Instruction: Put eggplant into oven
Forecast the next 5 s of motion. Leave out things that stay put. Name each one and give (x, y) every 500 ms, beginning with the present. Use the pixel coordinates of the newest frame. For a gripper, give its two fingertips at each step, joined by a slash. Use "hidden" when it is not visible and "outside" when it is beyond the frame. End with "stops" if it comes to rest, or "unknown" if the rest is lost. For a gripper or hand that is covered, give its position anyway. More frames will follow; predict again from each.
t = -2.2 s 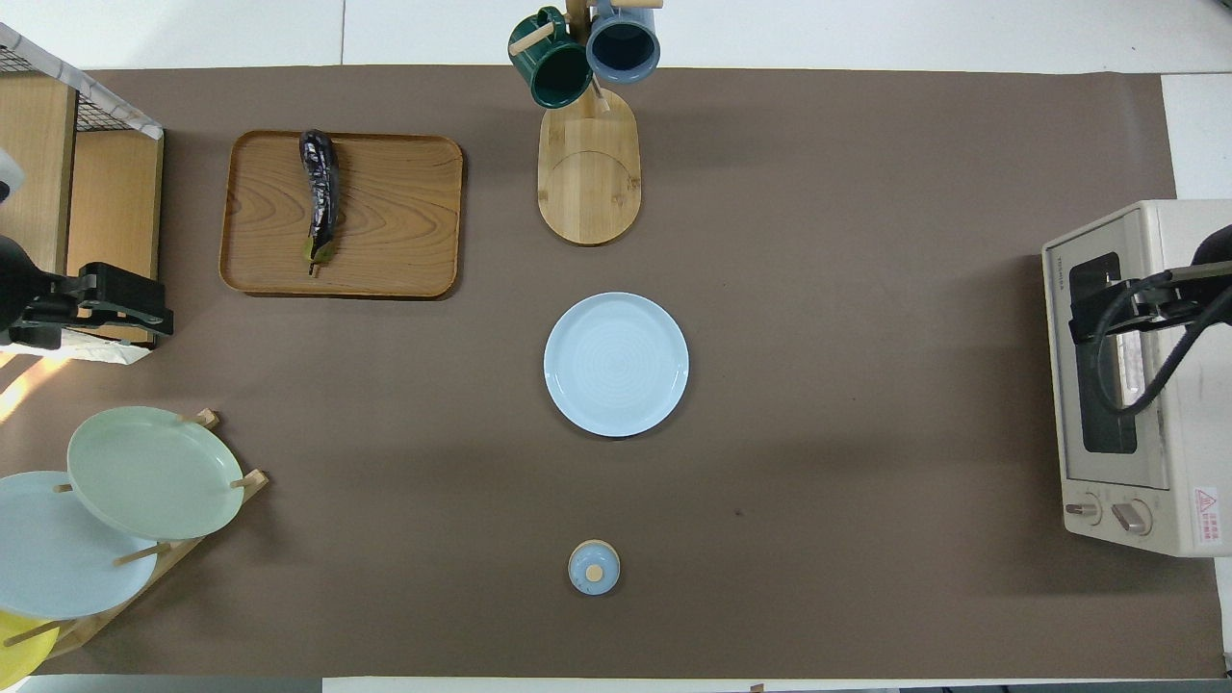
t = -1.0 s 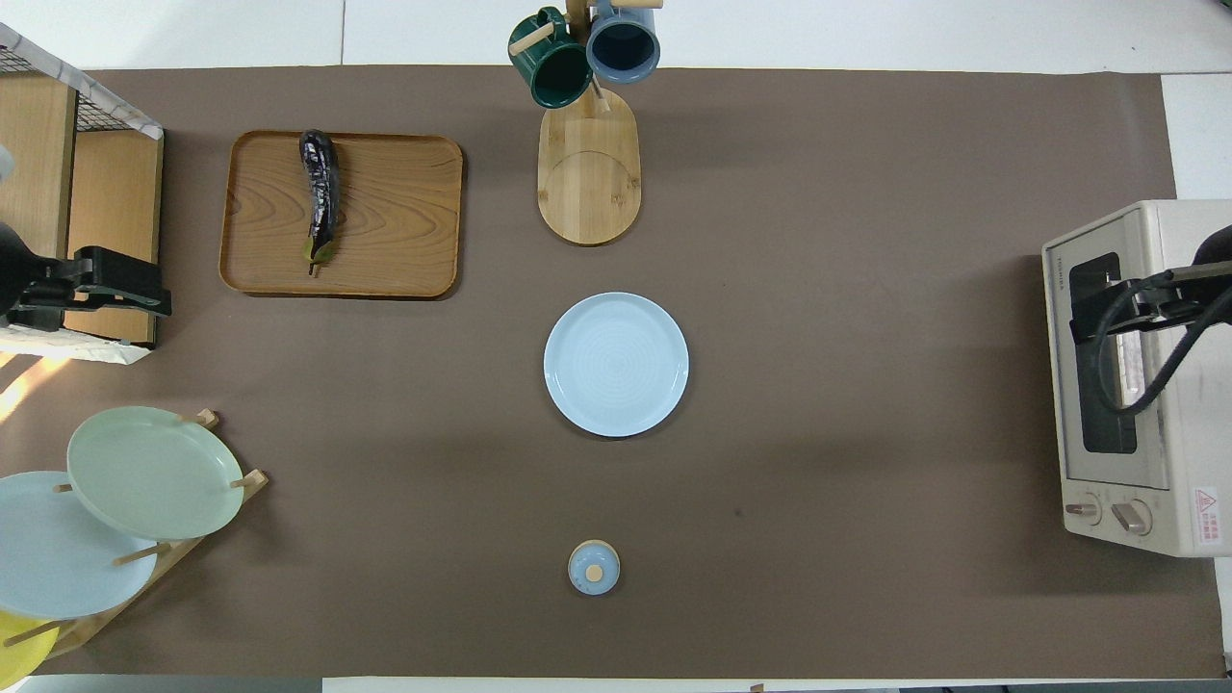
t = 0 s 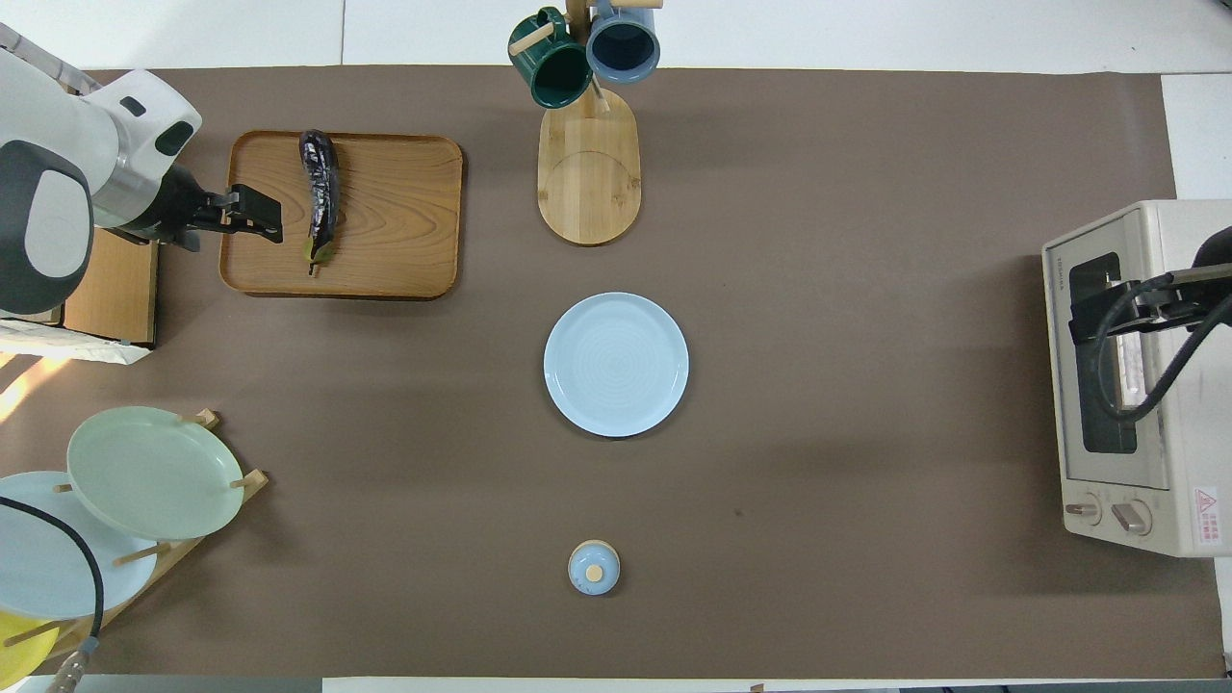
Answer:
purple eggplant: (320, 198) (320, 198) (320, 198) (320, 198) (321, 197) (357, 208) (485, 273) (556, 320) (616, 360) stops
toaster oven door: (1103, 352) (1103, 352) (1103, 352) (1103, 352) (1103, 352) (1089, 353) (1031, 355) (1013, 359) (997, 362) stops
robot's left gripper: (271, 231)/(193, 240) (310, 225)/(240, 229) (338, 209)/(273, 209) (348, 216)/(290, 216) (331, 212)/(311, 212) (339, 207)/(319, 209) (508, 284)/(486, 286) (606, 353)/(585, 354) (615, 367)/(595, 368) (605, 347)/(548, 351) (437, 273)/(356, 285)
robot's right gripper: (1187, 319)/(1082, 331) (1181, 319)/(1076, 332) (1119, 304)/(1080, 312) (1131, 343)/(1131, 343) (1130, 348)/(1129, 348) (1103, 352)/(1102, 352) (977, 352)/(976, 352) (915, 361)/(914, 361) (902, 354)/(883, 358) (913, 359)/(846, 373) (782, 333)/(709, 350)

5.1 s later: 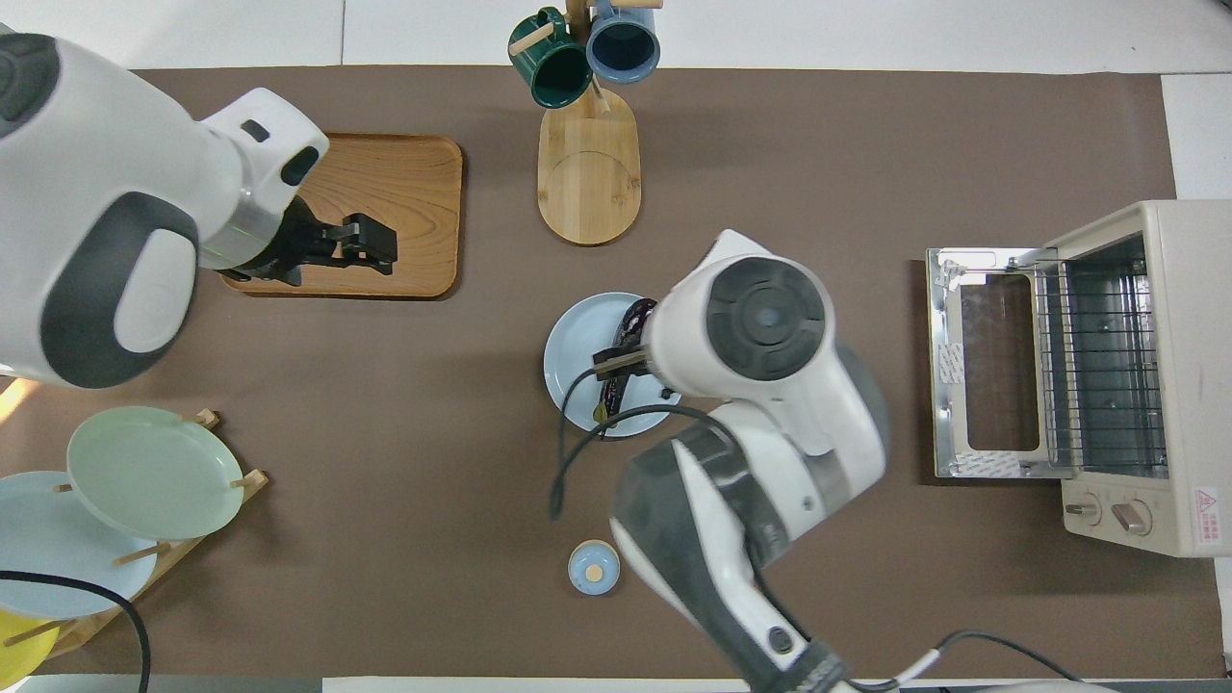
purple eggplant: (624, 358) (624, 358) (622, 357) (627, 351) (744, 329) hidden hidden hidden hidden (1074, 335) (1074, 335)
light blue plate: (616, 364) (616, 364) (616, 364) (625, 362) (744, 340) hidden hidden hidden (1092, 358) stops
robot's left gripper: (392, 263)/(308, 275) (235, 277)/(142, 289) (185, 320)/(79, 331) (198, 327)/(92, 337) (173, 303)/(68, 310) (174, 315)/(70, 323) (172, 317)/(67, 324) stops
robot's right gripper: (711, 342)/(635, 360) (539, 351)/(480, 363) (555, 348)/(501, 360) (553, 365)/(545, 366) (642, 339)/(641, 339) (854, 341)/(853, 341) (1014, 374)/(1012, 374) (1054, 373)/(1045, 374) (1059, 345)/(1009, 358) (885, 344)/(884, 344) (904, 351)/(903, 351)

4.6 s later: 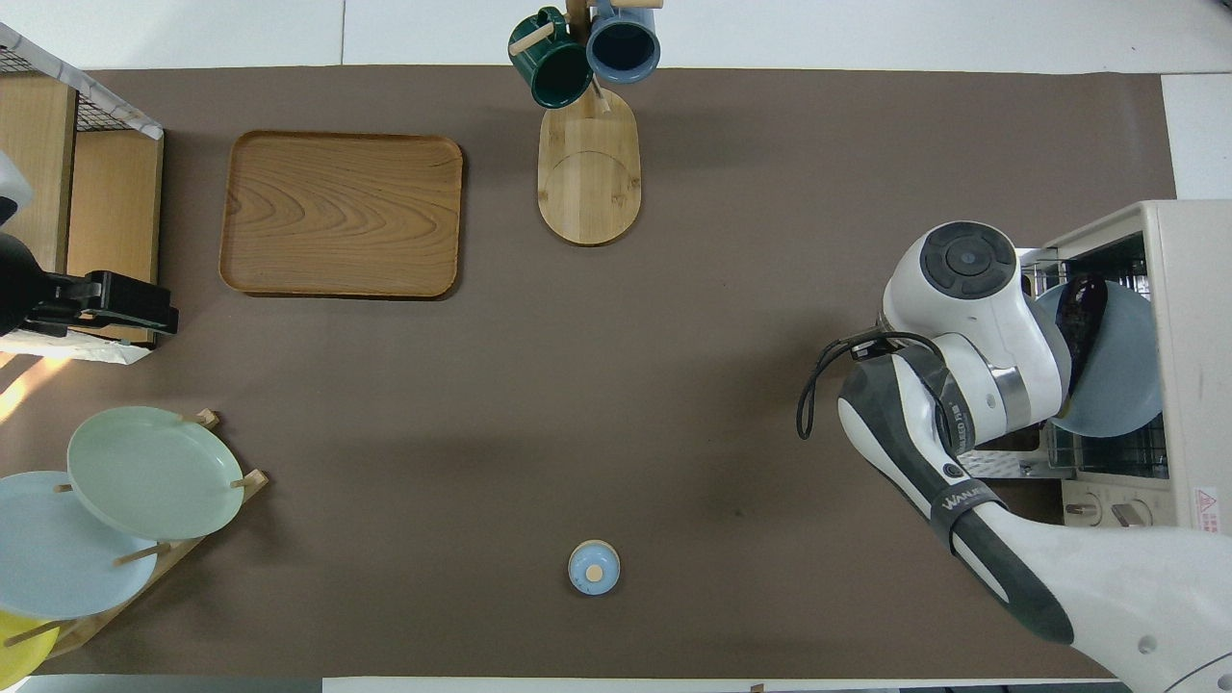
toaster oven door: (997, 362) (997, 362) (998, 362) (1052, 355) (1076, 352) (1076, 352) (1100, 352) stops
robot's right gripper: (890, 349)/(890, 349) (909, 354)/(908, 354) (948, 342)/(947, 342) (1103, 321)/(1103, 321) (1081, 325)/(1079, 326) (1031, 349)/(1029, 350) (1081, 358)/(1070, 363) (1116, 315)/(1049, 338) (1118, 295)/(1025, 328) (1107, 299)/(1012, 326) (1125, 300)/(1027, 323)

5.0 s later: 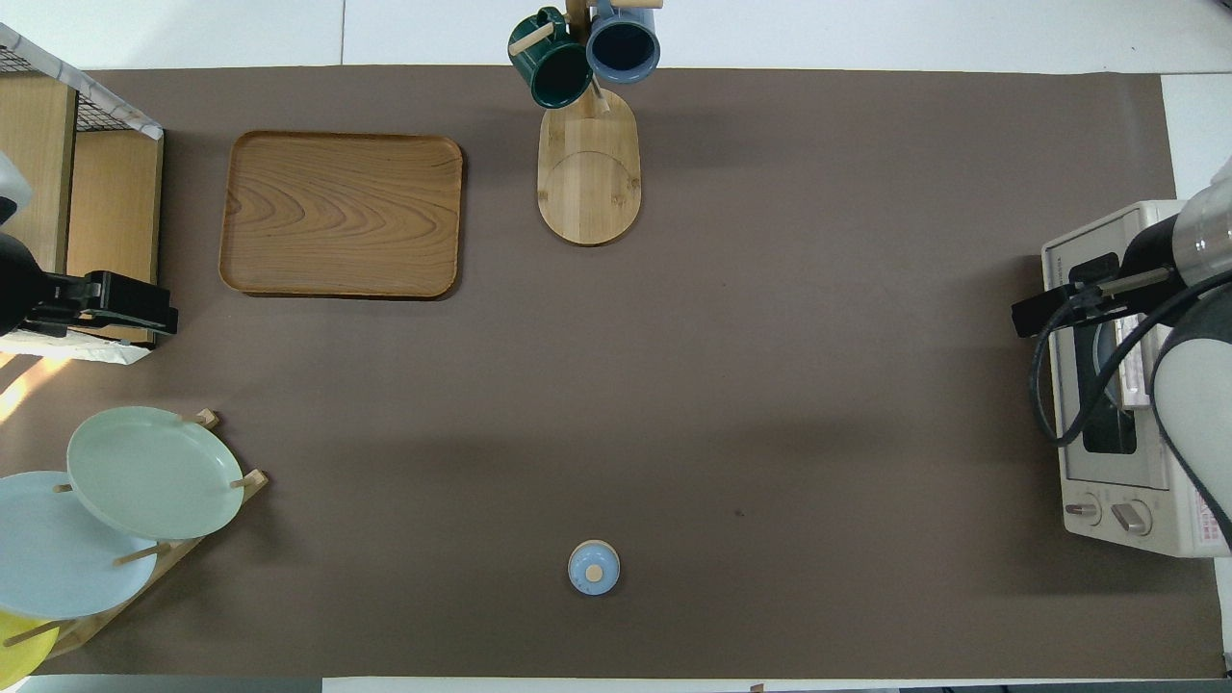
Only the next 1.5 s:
robot's right gripper: (1123, 300)/(1026, 323) (1146, 301)/(1047, 320) (1167, 305)/(1067, 322) (1167, 306)/(1066, 322)

